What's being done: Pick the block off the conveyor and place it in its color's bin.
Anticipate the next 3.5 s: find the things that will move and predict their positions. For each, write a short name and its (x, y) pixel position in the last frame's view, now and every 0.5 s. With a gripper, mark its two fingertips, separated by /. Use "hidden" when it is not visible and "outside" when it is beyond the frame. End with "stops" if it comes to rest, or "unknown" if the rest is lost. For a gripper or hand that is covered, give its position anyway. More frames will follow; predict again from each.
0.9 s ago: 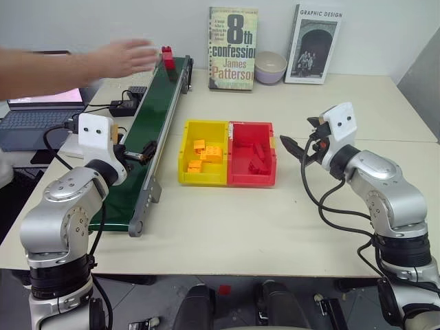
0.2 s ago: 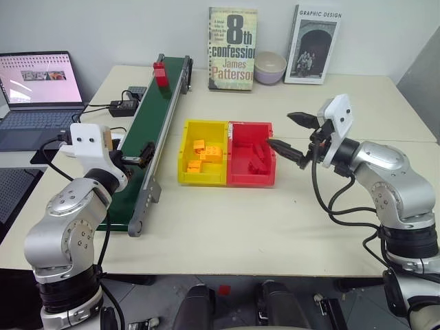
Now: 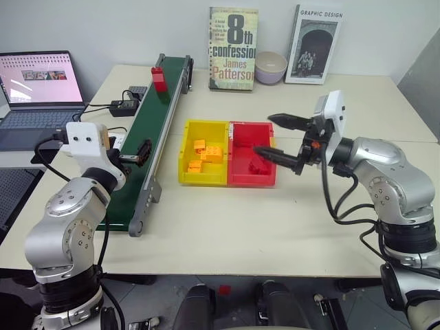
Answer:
red toy block: (159, 79) (153, 94) (145, 111) (136, 132) (124, 154) (117, 166) (198, 115) (246, 144)
left gripper: (148, 140)/(111, 138) (144, 140)/(108, 139) (144, 139)/(107, 138) (148, 143)/(112, 141) (141, 154)/(114, 152) (135, 164)/(112, 162) (219, 123)/(201, 113) (265, 148)/(260, 131)
right gripper: (253, 148)/(267, 118) (238, 162)/(249, 125) (237, 159)/(249, 123) (239, 159)/(250, 122) (239, 159)/(252, 122) (237, 157)/(250, 120) (262, 158)/(282, 129) (276, 160)/(302, 135)

